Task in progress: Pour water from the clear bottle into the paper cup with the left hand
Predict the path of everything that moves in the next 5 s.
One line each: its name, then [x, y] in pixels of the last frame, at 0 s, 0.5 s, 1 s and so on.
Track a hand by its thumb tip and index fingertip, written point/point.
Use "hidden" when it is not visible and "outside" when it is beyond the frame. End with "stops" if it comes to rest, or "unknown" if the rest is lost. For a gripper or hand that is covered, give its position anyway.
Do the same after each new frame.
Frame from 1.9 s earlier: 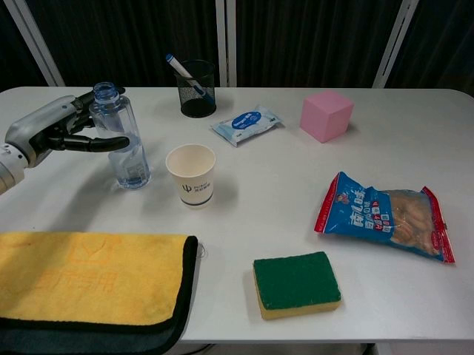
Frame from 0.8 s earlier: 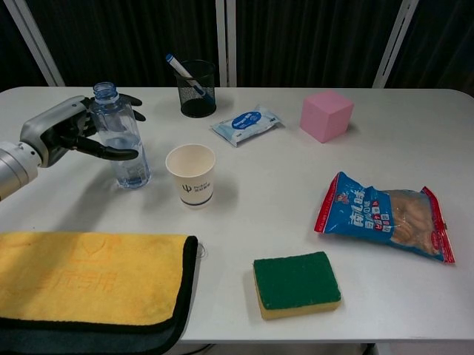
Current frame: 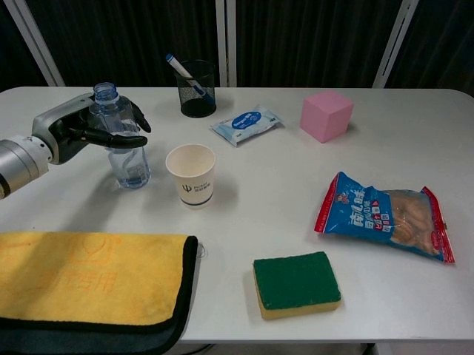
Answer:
clear plastic water bottle: [121, 138] [116, 140] [113, 136] [110, 127] [108, 123] [116, 123] [126, 123] [134, 125] [136, 126] stops
left robot hand: [147, 141]/[143, 118] [143, 133]/[145, 123] [142, 124]/[134, 113] [143, 121]/[135, 105] [147, 132]/[139, 109] [149, 140]/[145, 108] [154, 145]/[154, 113] [158, 147]/[161, 113] stops

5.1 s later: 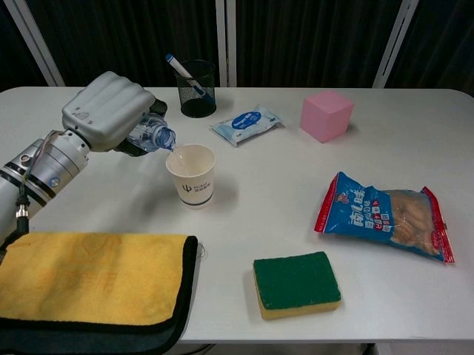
clear plastic water bottle: [138, 126] [139, 128] [139, 127] [133, 126] [105, 123] [82, 120] [86, 127] [89, 128] stops
left robot hand: [154, 148]/[164, 114] [155, 149]/[166, 115] [156, 149]/[166, 114] [166, 143]/[162, 109] [140, 118]/[128, 107] [110, 103]/[97, 95] [111, 110]/[100, 101] [113, 115]/[110, 99] [106, 120]/[97, 89] [68, 119]/[55, 92] outside

